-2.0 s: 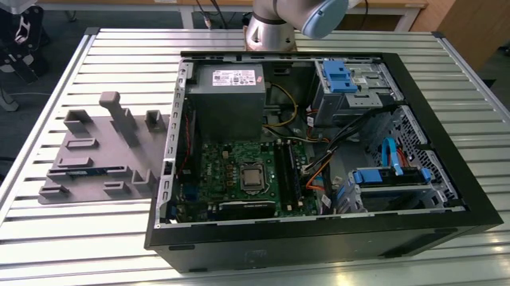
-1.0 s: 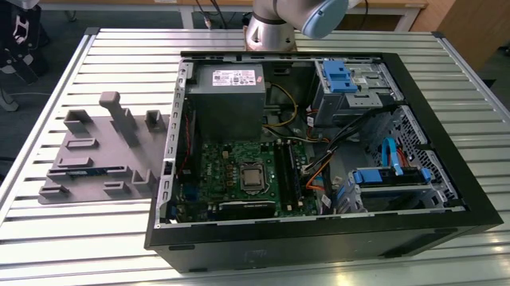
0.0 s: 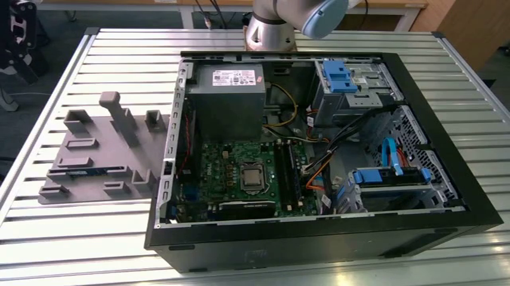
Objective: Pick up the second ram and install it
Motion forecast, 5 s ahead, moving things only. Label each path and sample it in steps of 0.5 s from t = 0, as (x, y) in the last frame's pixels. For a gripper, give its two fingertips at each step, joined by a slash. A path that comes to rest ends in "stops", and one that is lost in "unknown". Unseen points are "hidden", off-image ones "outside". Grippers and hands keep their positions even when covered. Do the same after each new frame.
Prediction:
gripper: (35, 85)/(34, 86) (34, 86)/(34, 86) (34, 86)/(34, 87) (34, 87)/(34, 87) (34, 87)/(34, 88) (34, 88)/(34, 88) (34, 89)/(34, 89) (34, 89)/(34, 89) (34, 89)/(33, 90) (35, 90)/(30, 99) (39, 92)/(30, 108)

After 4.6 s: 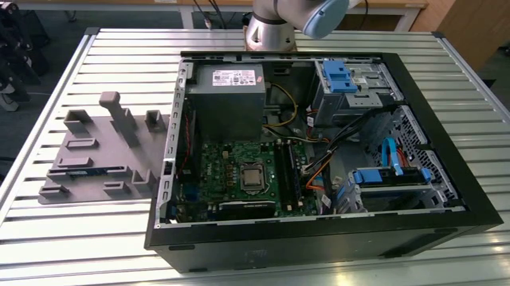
gripper: (36, 89)/(29, 102) (39, 92)/(31, 108) (41, 95)/(33, 111) (41, 95)/(33, 111) (42, 96)/(34, 112) (43, 97)/(35, 113) (44, 98)/(35, 114) (45, 99)/(36, 115) stops

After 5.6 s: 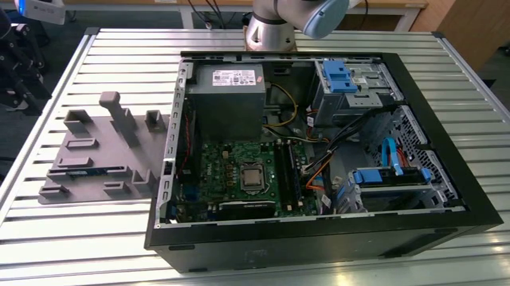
gripper: (48, 102)/(40, 118) (48, 103)/(40, 119) (49, 104)/(41, 120) (49, 105)/(42, 121) (50, 107)/(42, 123) (51, 110)/(43, 126) (52, 110)/(44, 127) (52, 113)/(45, 129) (54, 115)/(46, 131) stops

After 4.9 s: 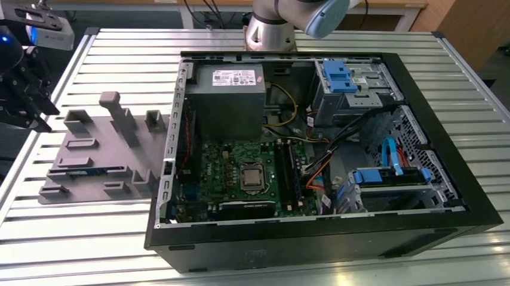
gripper: (55, 117)/(48, 133) (56, 118)/(49, 134) (56, 118)/(49, 134) (57, 119)/(50, 135) (57, 120)/(50, 136) (58, 121)/(51, 137) (59, 122)/(52, 138) (60, 122)/(53, 138) stops

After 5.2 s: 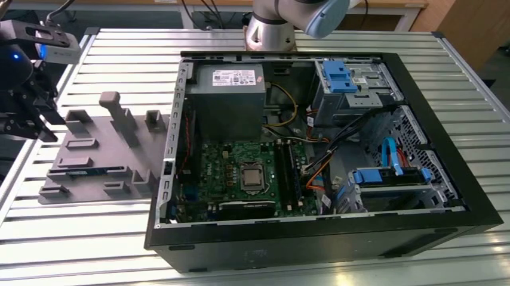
gripper: (61, 127)/(55, 143) (62, 128)/(56, 144) (63, 130)/(57, 146) (65, 132)/(59, 148) (66, 134)/(60, 150) (66, 139)/(62, 148) (66, 141)/(63, 149) (68, 141)/(63, 153) (69, 143)/(65, 156) (72, 146)/(68, 158) (74, 149)/(70, 161)

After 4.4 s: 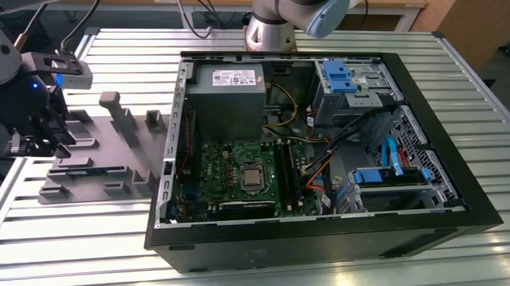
gripper: (71, 146)/(67, 158) (74, 149)/(70, 161) (76, 151)/(71, 163) (76, 153)/(72, 165) (78, 155)/(74, 167) (79, 157)/(75, 169) (79, 159)/(75, 171) (80, 161)/(76, 172) (81, 162)/(77, 174) stops

